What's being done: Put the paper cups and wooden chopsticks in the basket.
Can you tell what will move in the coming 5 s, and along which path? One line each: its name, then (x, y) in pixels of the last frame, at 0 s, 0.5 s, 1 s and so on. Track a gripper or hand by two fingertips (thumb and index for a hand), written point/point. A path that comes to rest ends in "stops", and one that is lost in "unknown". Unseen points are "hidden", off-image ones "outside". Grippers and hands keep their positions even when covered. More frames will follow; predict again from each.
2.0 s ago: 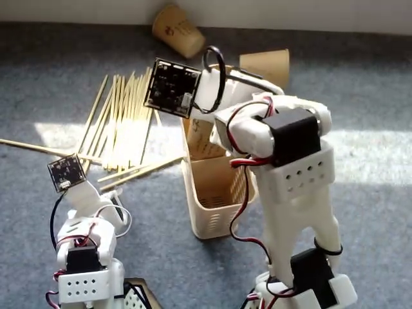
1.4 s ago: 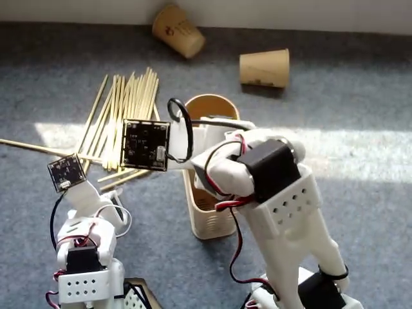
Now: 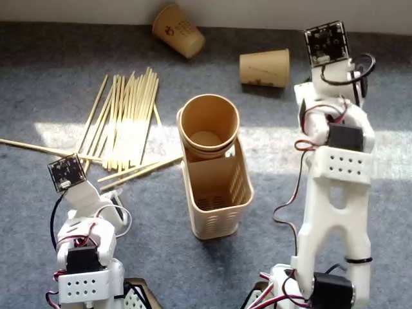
brown paper cup: (265, 68) (265, 68) (265, 68) (265, 68) (265, 68) (265, 68) (265, 66) (263, 63) (258, 60) (254, 62) (249, 70)
right gripper: (309, 82)/(330, 79) (308, 102)/(319, 116) (306, 86)/(315, 100) (305, 80)/(313, 94) (295, 79)/(306, 88) (285, 78)/(299, 82) (284, 79)/(295, 82) (282, 81)/(291, 85) (283, 86)/(293, 89) (290, 86)/(303, 89) (299, 85)/(313, 86)

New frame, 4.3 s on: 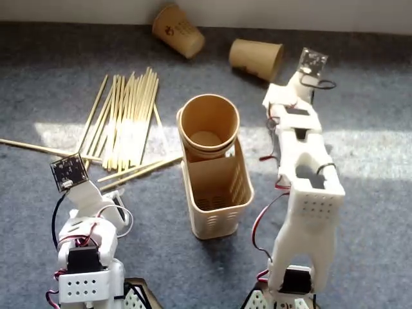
brown paper cup: (256, 59) (251, 67) (246, 75) (240, 82) (234, 86) stops
right gripper: (286, 87)/(299, 91) (295, 86)/(309, 88) (304, 84)/(319, 84) (295, 85)/(310, 88) (273, 91)/(282, 104) (259, 92)/(268, 105) (257, 90)/(265, 103) (255, 88)/(262, 102) (255, 88)/(262, 102) (252, 95)/(260, 107) (250, 97)/(257, 106)

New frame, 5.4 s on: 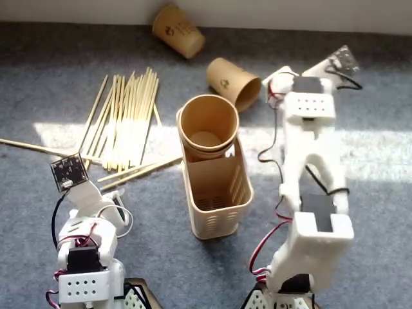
brown paper cup: (234, 84) (234, 84) (234, 84) (234, 84) (234, 84) (234, 84) (234, 84) (234, 84) (234, 84) (242, 102) (252, 125)
right gripper: (286, 92)/(293, 100) (320, 125)/(331, 124) (319, 176)/(332, 174) (304, 193)/(317, 193) (312, 198)/(322, 199) (327, 212)/(335, 214) stops

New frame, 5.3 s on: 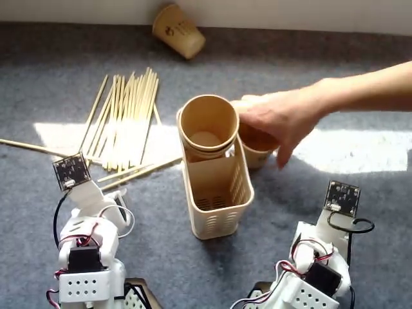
brown paper cup: (179, 32) (182, 51) (185, 71) (184, 89) (170, 106) stops
human hand on the right: (280, 167)/(234, 118) (253, 142)/(212, 97) (226, 117)/(189, 76) (210, 94)/(181, 61) (239, 84)/(232, 70) outside outside outside outside outside outside

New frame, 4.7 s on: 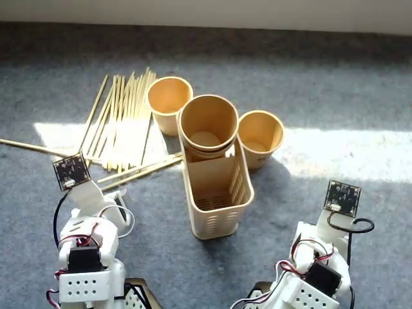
right gripper: (327, 212)/(335, 214) (327, 212)/(335, 214) (327, 212)/(335, 214) (327, 212)/(335, 214) (327, 211)/(336, 213) (312, 185)/(327, 185) (304, 153)/(327, 152) (299, 135)/(321, 133) (285, 125)/(305, 120) (278, 136)/(292, 132) (276, 142)/(282, 140)

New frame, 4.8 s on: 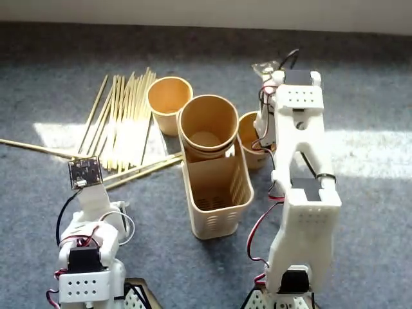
brown paper cup: (259, 140) (273, 126) (278, 109) (218, 115) (189, 117) (200, 125) (211, 132) (213, 135) (214, 137) (213, 131) (211, 125)
right gripper: (274, 142)/(285, 138) (291, 125)/(297, 123) (300, 105)/(306, 103) (247, 117)/(253, 113) (212, 114)/(218, 111) (221, 123)/(227, 120) (231, 132)/(236, 130) (232, 135)/(238, 133) (233, 137)/(239, 135) (233, 128)/(238, 126) (232, 120)/(237, 117)

